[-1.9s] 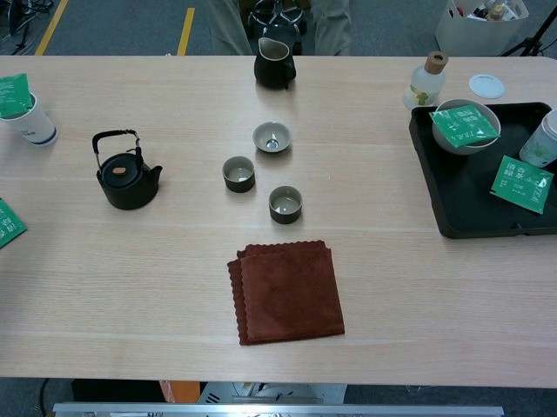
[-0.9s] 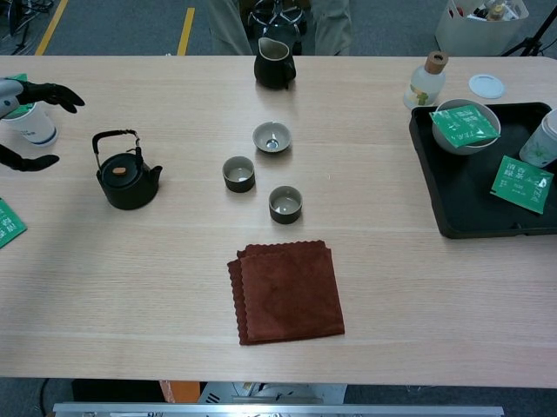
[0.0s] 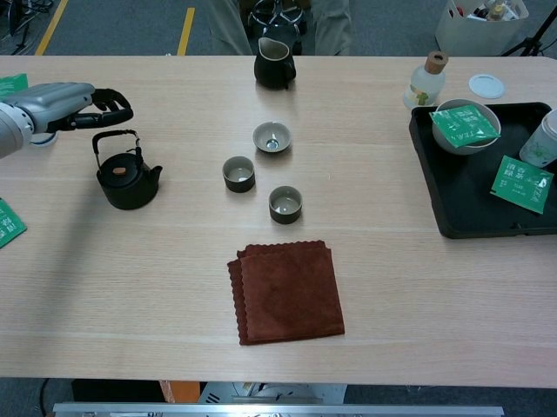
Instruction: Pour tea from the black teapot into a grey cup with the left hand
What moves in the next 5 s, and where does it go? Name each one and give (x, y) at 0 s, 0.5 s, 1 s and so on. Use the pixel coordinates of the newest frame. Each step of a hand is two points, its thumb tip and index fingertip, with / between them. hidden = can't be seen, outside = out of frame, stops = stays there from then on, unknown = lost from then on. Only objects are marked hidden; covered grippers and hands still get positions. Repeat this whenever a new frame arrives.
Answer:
black teapot: (128, 177) (128, 177) (128, 179) (128, 180) (128, 181) (128, 182) (127, 184) (124, 187) (124, 187) (120, 185) (111, 181)
left robot hand: (132, 113)/(130, 111) (142, 124)/(131, 125) (147, 131)/(132, 133) (147, 133)/(129, 137) (145, 138)/(123, 142) (144, 144)/(117, 148) (144, 148)/(115, 151) (148, 150)/(117, 152) (156, 152)/(124, 153) (154, 150)/(121, 152) (151, 148)/(116, 149)

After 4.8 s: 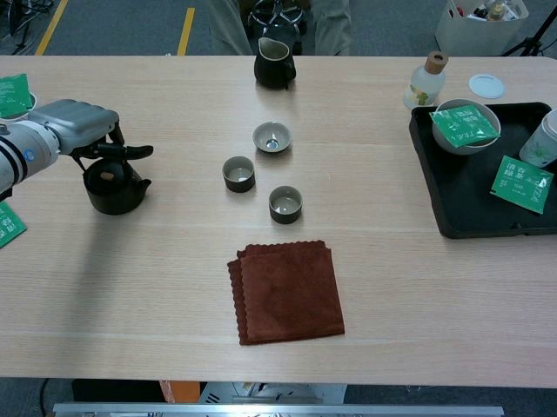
black teapot: (114, 182) (105, 178) (90, 163) (81, 153) (70, 144) (69, 141) (74, 140) (111, 143) (150, 153) (180, 150) (198, 147)
left robot hand: (152, 149)/(119, 151) (148, 145)/(112, 146) (136, 141)/(103, 136) (122, 131)/(93, 123) (116, 101)/(81, 108) (99, 98)/(79, 108) (104, 102)/(89, 108) (145, 110)/(131, 114) (187, 123)/(173, 125) (218, 125)/(206, 126) (234, 122)/(222, 123)

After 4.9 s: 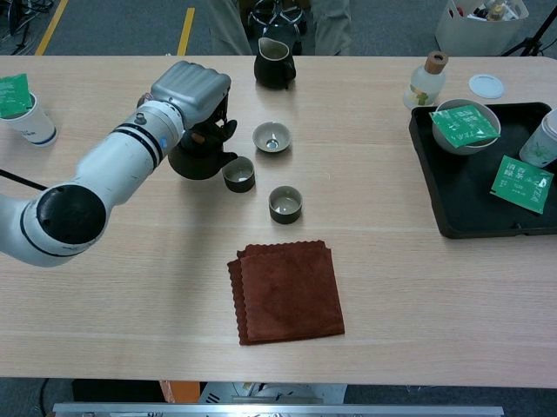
black teapot: (198, 148) (195, 144) (191, 145) (192, 141) (192, 139) (193, 142) (189, 144) (176, 134) (148, 150) (128, 167) (124, 176)
left robot hand: (234, 122)/(223, 123) (232, 122)/(221, 123) (230, 123)/(219, 124) (231, 123)/(221, 122) (230, 123)/(221, 122) (230, 123)/(219, 122) (220, 116)/(209, 117) (193, 95)/(182, 100) (162, 111)/(149, 117) (141, 131)/(127, 138) (137, 149)/(121, 154)

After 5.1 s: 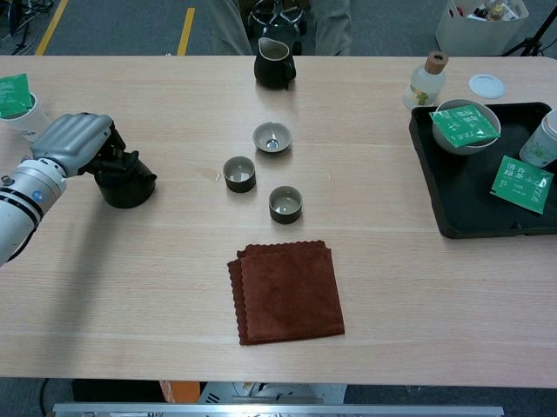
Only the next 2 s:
left robot hand: (136, 152)/(120, 156) (138, 139)/(124, 145) (133, 123)/(122, 126) (95, 109)/(95, 106) (20, 116)/(22, 107)

